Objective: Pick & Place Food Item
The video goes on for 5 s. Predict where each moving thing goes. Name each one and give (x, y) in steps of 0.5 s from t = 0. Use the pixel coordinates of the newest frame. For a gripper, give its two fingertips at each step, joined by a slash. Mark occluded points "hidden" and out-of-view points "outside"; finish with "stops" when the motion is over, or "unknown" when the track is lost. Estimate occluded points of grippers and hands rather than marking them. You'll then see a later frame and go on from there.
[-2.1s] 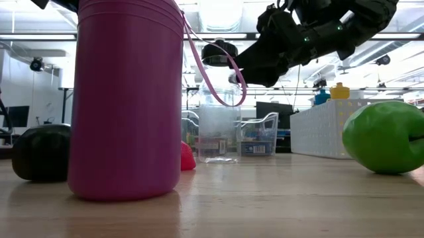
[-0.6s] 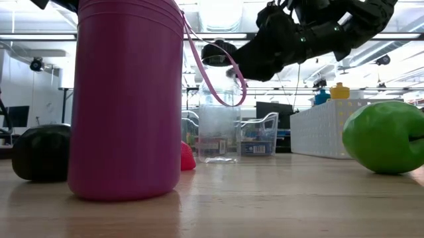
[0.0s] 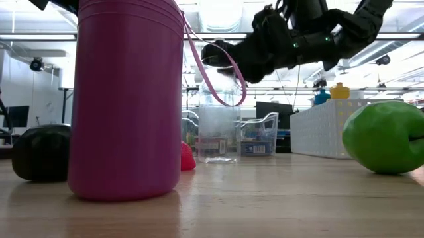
clear bottle with black cap: (219, 103) (218, 103) (217, 103) (216, 103) (216, 103) (216, 100) (221, 89) (253, 73) (285, 58) (304, 59) (309, 74)
robot's right gripper: (219, 56)/(217, 72) (214, 68)/(214, 82) (215, 64)/(211, 79) (211, 66)/(207, 80) (211, 69)/(207, 80) (210, 68)/(208, 79) (216, 56)/(212, 68) (250, 27)/(253, 37) (277, 29)/(289, 33) (291, 41)/(309, 41) (298, 58)/(316, 58)

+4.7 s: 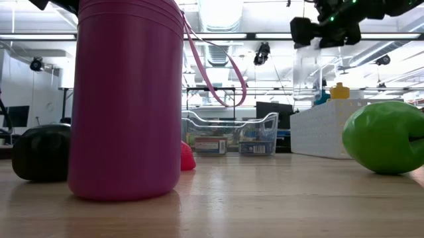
clear bottle with black cap: (307, 65) (310, 79) (313, 84) (314, 87) (313, 100) (313, 101) (313, 102) (313, 109) (313, 114) stops
robot's right gripper: (295, 48)/(313, 49) (298, 62)/(316, 62) (299, 65)/(317, 65) (300, 67)/(318, 68) (299, 81)/(317, 81) (298, 84)/(317, 84) (297, 82)/(317, 83) (296, 82)/(319, 82) (299, 70)/(321, 70) (292, 42)/(311, 44) (295, 40)/(299, 45)

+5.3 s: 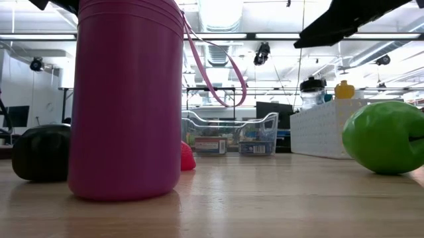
magenta bottle with strap: (127, 85) (127, 85) (127, 85) (127, 85) (127, 85) (127, 85) (172, 87) (179, 87) (233, 88) stops
robot's left gripper: (159, 35)/(158, 29) (157, 13)/(154, 5) outside outside (92, 8)/outside (71, 35)/outside (131, 47)/(120, 23) (136, 91)/(128, 73) (181, 104)/(182, 88) (199, 109)/(202, 98) (149, 65)/(142, 51)
robot's right gripper: (300, 37)/(295, 47) (299, 38)/(294, 47) (299, 38)/(294, 48) (300, 40)/(294, 49) (301, 42)/(295, 51) (301, 42)/(295, 51) (301, 42)/(295, 51) (301, 42)/(295, 51) (301, 41)/(295, 51) (304, 38)/(295, 50) (293, 34)/(279, 50)

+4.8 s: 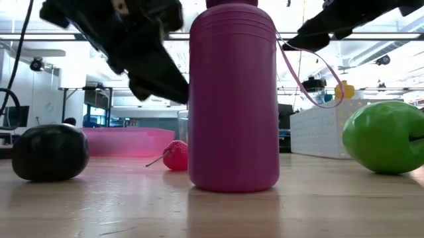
magenta bottle with strap: (233, 88) (233, 88) (244, 89) (263, 92) (270, 93) (270, 93) (270, 93) (270, 93) (270, 93) (266, 93) (266, 91)
robot's left gripper: (190, 86)/(189, 75) (133, 21)/outside (202, 44)/(188, 23) (226, 79)/(223, 69) (231, 83)/(232, 77) stops
robot's right gripper: (299, 34)/(283, 49) (292, 28)/(277, 46) (292, 27)/(278, 45) (292, 27)/(278, 45) outside/(266, 26) outside/(255, 10) outside/(241, 16) outside/(248, 7) outside/(245, 14) (262, 4)/(251, 14) (259, 6)/(254, 11)

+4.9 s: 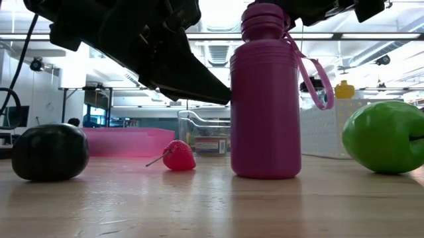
magenta bottle with strap: (265, 93) (270, 82) (282, 48) (301, 43) (316, 62) (331, 81) (337, 97) (339, 109) (342, 114) stops
robot's left gripper: (230, 85)/(230, 79) (225, 77)/(225, 71) (209, 43)/(208, 33) (205, 45)/(203, 36) stops
robot's right gripper: (259, 6)/(254, 11) outside/(258, 4) outside outside/(298, 1) (318, 3)/(319, 4) (324, 31)/(326, 32) (324, 50)/(326, 51) (325, 72)/(328, 73) (324, 75)/(330, 76) (321, 70)/(330, 73) (312, 41)/(316, 48)

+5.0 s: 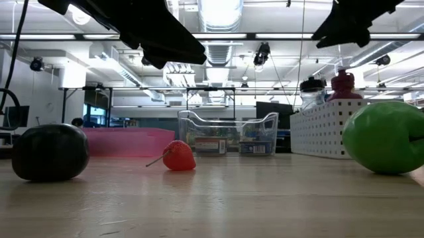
robot's left gripper: (206, 46)/(204, 37) (205, 47)/(204, 36) (199, 55)/(198, 46) (200, 55)/(197, 47) (198, 54)/(194, 47) (203, 26)/(200, 17) (199, 33)/(196, 26) (196, 38)/(192, 31) (194, 68)/(192, 64) (181, 121)/(180, 123) (177, 127)/(182, 130)
robot's right gripper: (312, 41)/(316, 48) (307, 25)/(307, 29) (315, 8)/(315, 8) (326, 5)/(326, 5) (324, 18)/(324, 18) stops

